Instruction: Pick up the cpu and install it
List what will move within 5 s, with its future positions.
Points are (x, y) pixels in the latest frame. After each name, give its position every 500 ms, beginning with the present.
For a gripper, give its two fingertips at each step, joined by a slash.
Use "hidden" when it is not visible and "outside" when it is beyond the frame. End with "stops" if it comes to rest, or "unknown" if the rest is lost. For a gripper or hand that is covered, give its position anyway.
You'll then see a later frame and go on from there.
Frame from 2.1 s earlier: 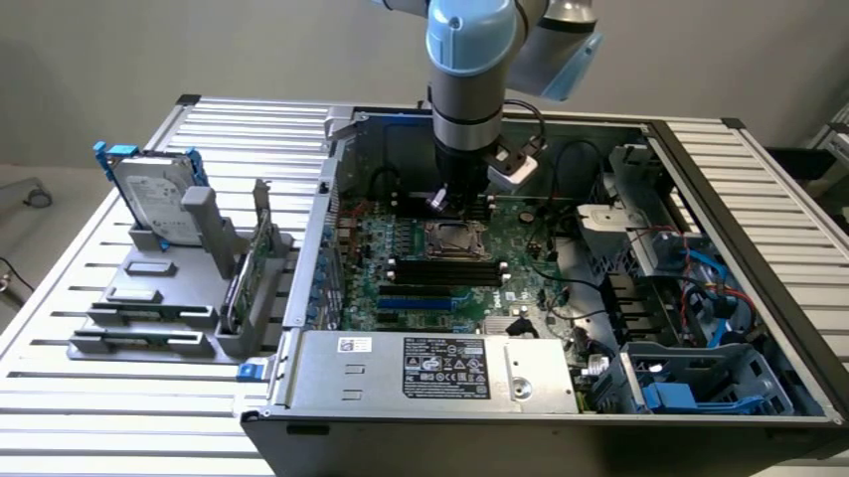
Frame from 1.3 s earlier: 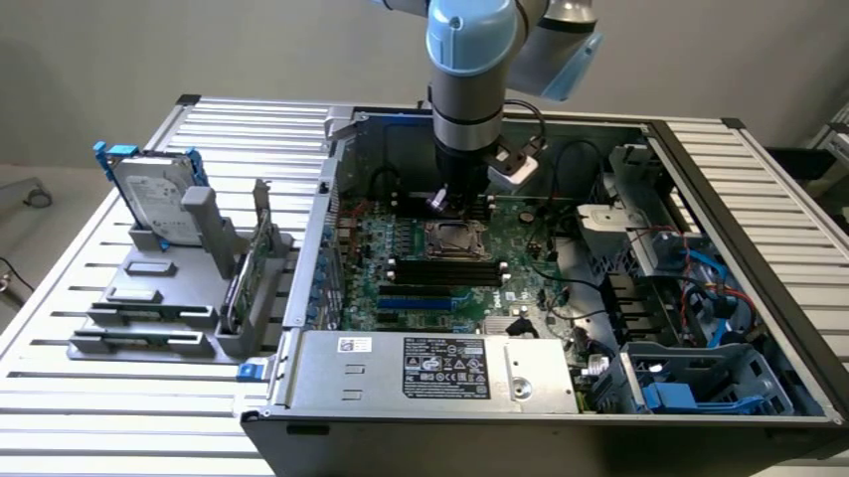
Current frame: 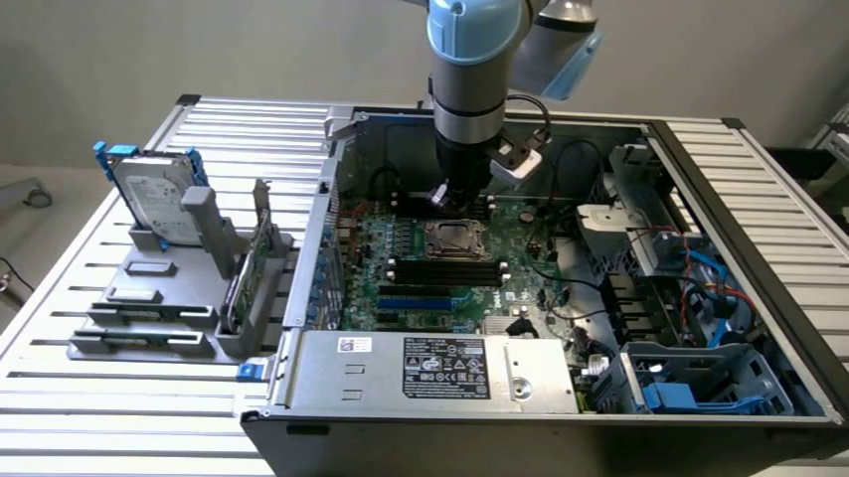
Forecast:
gripper: (465, 213)/(466, 213) (464, 215)/(464, 215) (462, 216)/(462, 216) (460, 217)/(460, 217) (460, 217)/(460, 217) (459, 219)/(459, 218) (457, 223)/(457, 223) (455, 228)/(455, 228) (453, 233)/(453, 233) (449, 236)/(449, 236) (444, 237)/(444, 237)

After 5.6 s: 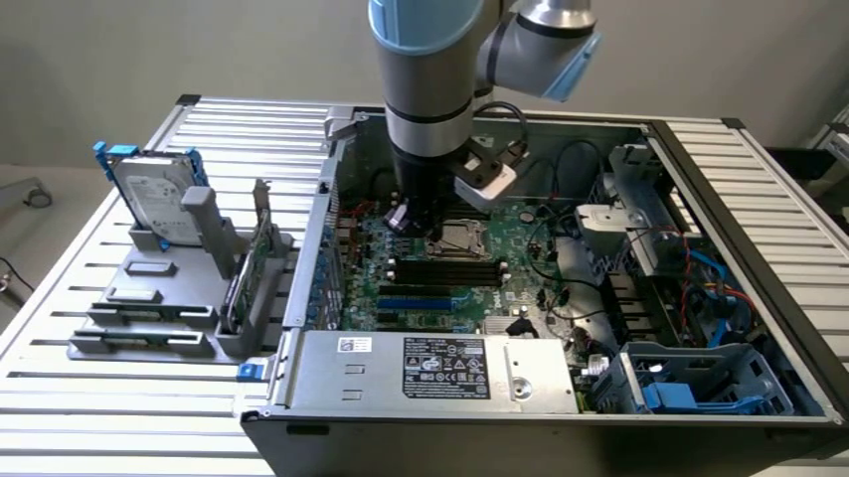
gripper: (433, 237)/(434, 237) (430, 238)/(430, 237) (429, 241)/(429, 240) (427, 242)/(427, 242) (424, 243)/(424, 242) stops

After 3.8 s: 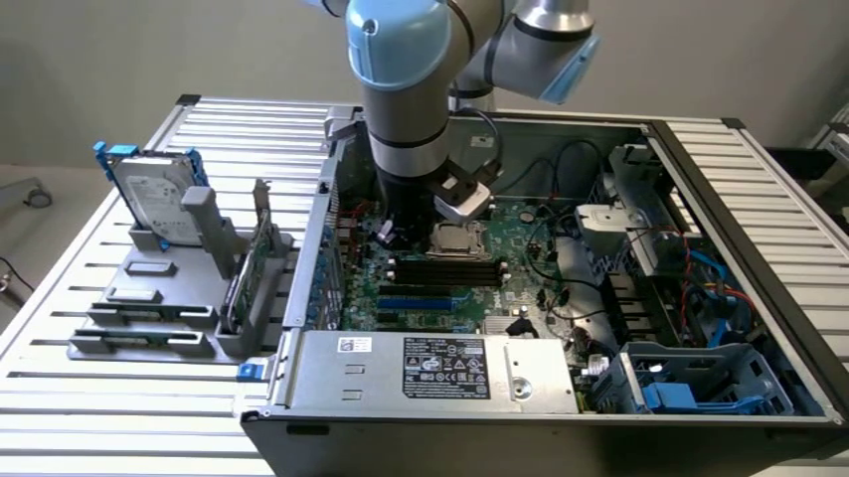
gripper: (422, 249)/(422, 249) (421, 251)/(421, 251) (421, 249)/(421, 249) (421, 242)/(422, 242) (422, 231)/(422, 230) (422, 225)/(423, 225) (423, 227)/(424, 226) (428, 228)/(429, 227) (430, 231)/(430, 231) stops

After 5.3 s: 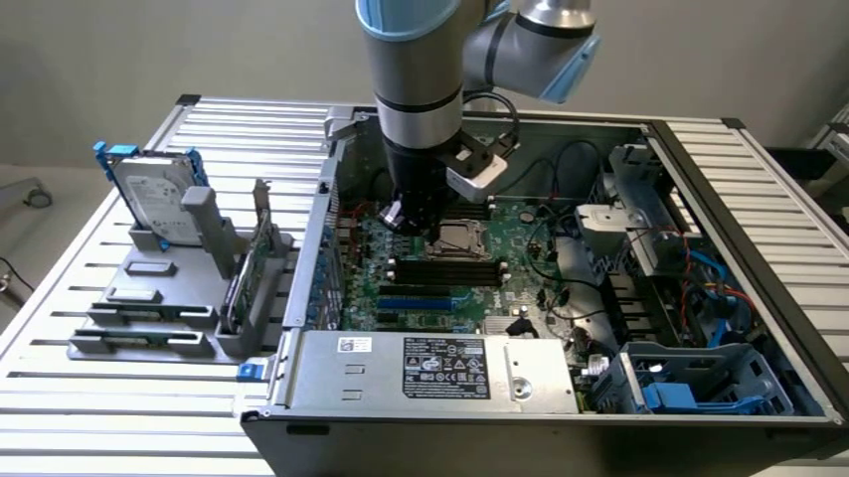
gripper: (432, 239)/(432, 239) (431, 244)/(431, 243) (428, 246)/(428, 246) (427, 249)/(427, 249) stops

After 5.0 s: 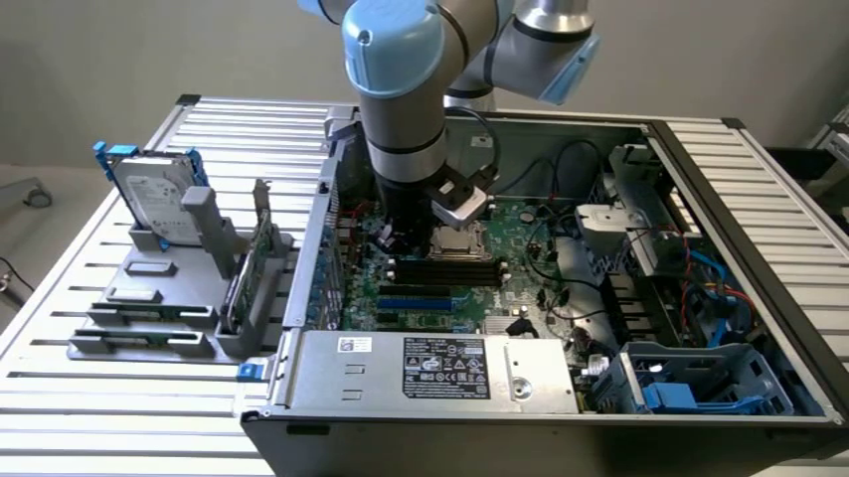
gripper: (422, 253)/(422, 253) (422, 253)/(422, 253) (422, 254)/(422, 253) (422, 254)/(422, 254) (422, 254)/(422, 254) (422, 255)/(422, 255) (422, 251)/(422, 251) (421, 245)/(422, 244) (420, 238)/(421, 238) stops

